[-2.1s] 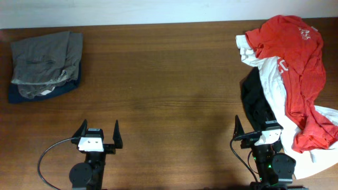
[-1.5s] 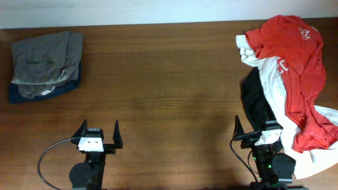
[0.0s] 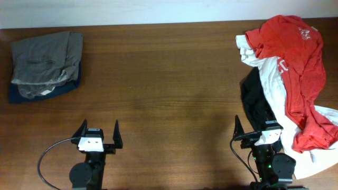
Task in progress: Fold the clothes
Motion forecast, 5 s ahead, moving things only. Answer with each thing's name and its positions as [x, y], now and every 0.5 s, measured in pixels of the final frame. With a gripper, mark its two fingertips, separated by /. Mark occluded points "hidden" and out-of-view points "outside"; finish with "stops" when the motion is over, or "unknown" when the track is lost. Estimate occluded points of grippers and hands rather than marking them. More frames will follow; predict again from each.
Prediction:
red t-shirt: [298, 74] [298, 74] [298, 74] [298, 74] [298, 74] [298, 74] [298, 74] [298, 74] [298, 73] [294, 67] [246, 54]
robot's left gripper: [86, 121]/[115, 121] [87, 120]/[115, 120] [86, 110]/[116, 112] [99, 73]/[126, 78] [125, 55]/[147, 64] [142, 63]/[162, 74] [142, 63]/[163, 74] [142, 63]/[163, 74] [142, 63]/[163, 74] [142, 60]/[163, 71] [108, 39]/[133, 48]
robot's right gripper: [237, 116]/[264, 113] [234, 117]/[261, 111] [237, 108]/[266, 100] [241, 70]/[269, 65] [243, 60]/[268, 61] [284, 61]/[306, 73] [293, 69]/[311, 79] [297, 72]/[306, 78] [299, 76]/[301, 77] [309, 51]/[309, 51] [249, 4]/[249, 4]

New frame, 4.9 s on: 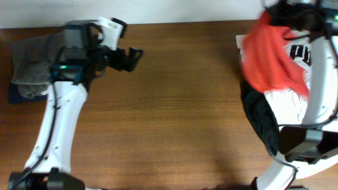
red t-shirt: [272, 59] [178, 47] [208, 76] [179, 83] [167, 86] [167, 86] [167, 86] [167, 86] [166, 86] [163, 83] [154, 71]
robot's left gripper: [121, 44]/[144, 53] [77, 42]/[106, 49] [78, 46]/[106, 52] [77, 47]/[106, 53] [106, 63]/[129, 67] [115, 90]/[132, 93] [129, 92]/[145, 99] [137, 94]/[148, 99] [139, 95]/[139, 95] [122, 49]/[122, 49] [112, 12]/[112, 12]
robot's right gripper: [269, 11]/[270, 11] [207, 3]/[207, 3] [187, 34]/[187, 34] [163, 47]/[172, 39] [191, 52]/[207, 45] [204, 48]/[221, 42] [205, 46]/[222, 40] [205, 45]/[222, 39] [205, 45]/[222, 39] [206, 47]/[224, 41] [203, 51]/[220, 42]

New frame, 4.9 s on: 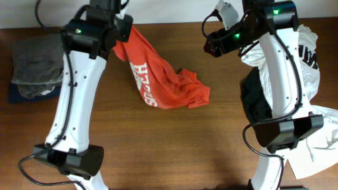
red t-shirt: [158, 75] [137, 55] [142, 55] [142, 55] [137, 55] [141, 53] [165, 42] [148, 52] [155, 44] [161, 48] [165, 60]
robot's left gripper: [113, 18]/[113, 18] outside outside outside outside outside outside outside outside [105, 51]/[110, 52] [126, 84]/[131, 85]
robot's right gripper: [204, 50]/[221, 43] [199, 51]/[215, 42] [194, 53]/[207, 42] [173, 67]/[184, 56] [163, 74]/[173, 67] [151, 75]/[158, 74] [230, 25]/[231, 25] [278, 19]/[278, 19] outside [232, 58]/[236, 58] [229, 59]/[247, 57]

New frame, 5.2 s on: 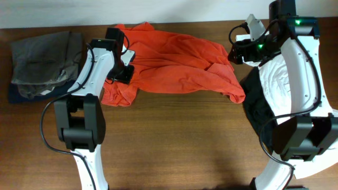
robot's left gripper: [121, 80]/[129, 82] [123, 89]/[123, 89] [111, 59]/[112, 59] [112, 67]/[116, 68] [118, 88]/[124, 90] [112, 82]/[122, 85] [120, 83]/[120, 83] [119, 78]/[119, 78] [115, 71]/[115, 71] [115, 62]/[115, 62] [113, 51]/[113, 51]
robot's right gripper: [229, 59]/[247, 57] [229, 59]/[247, 57] [232, 68]/[252, 67] [232, 68]/[252, 66] [231, 67]/[252, 65] [231, 66]/[253, 64] [231, 66]/[253, 64] [231, 66]/[253, 64] [230, 71]/[249, 70] [224, 97]/[238, 98] [213, 100]/[226, 99]

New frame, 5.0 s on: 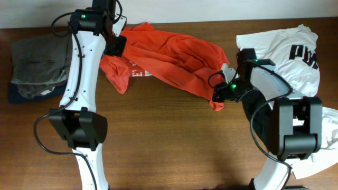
red t-shirt: [164, 61] [164, 61] [164, 55] [176, 39] [170, 39] [154, 24] [158, 18] [164, 40] [164, 34] [153, 20] [155, 35]
robot's left gripper: [113, 51]/[113, 51] [113, 51]/[113, 51] [108, 38]/[108, 38] [82, 13]/[82, 13] outside outside outside [80, 34]/[80, 34] outside outside outside
robot's right gripper: [213, 100]/[226, 99] [216, 103]/[223, 102] [240, 76]/[241, 76] [273, 32]/[273, 32] outside outside outside [247, 34]/[247, 34] outside outside outside

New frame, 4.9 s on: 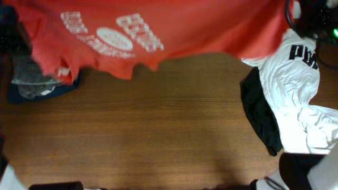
red t-shirt: [153, 27] [161, 66] [148, 22] [157, 23] [168, 27] [164, 57] [164, 70] [163, 77] [159, 83] [165, 92] [169, 93]
robot's left gripper: outside outside outside outside [83, 20]/[83, 20] [76, 38]/[76, 38] [85, 55]/[85, 55] [92, 68]/[92, 68] [96, 88]/[96, 88] [110, 109]/[110, 109] [112, 108]/[112, 108]
robot's right gripper: outside outside outside outside [247, 7]/[247, 7] [248, 32]/[249, 32] [244, 47]/[244, 47] [251, 79]/[251, 79] [252, 102]/[253, 102] [247, 127]/[248, 127] [256, 122]/[256, 122]

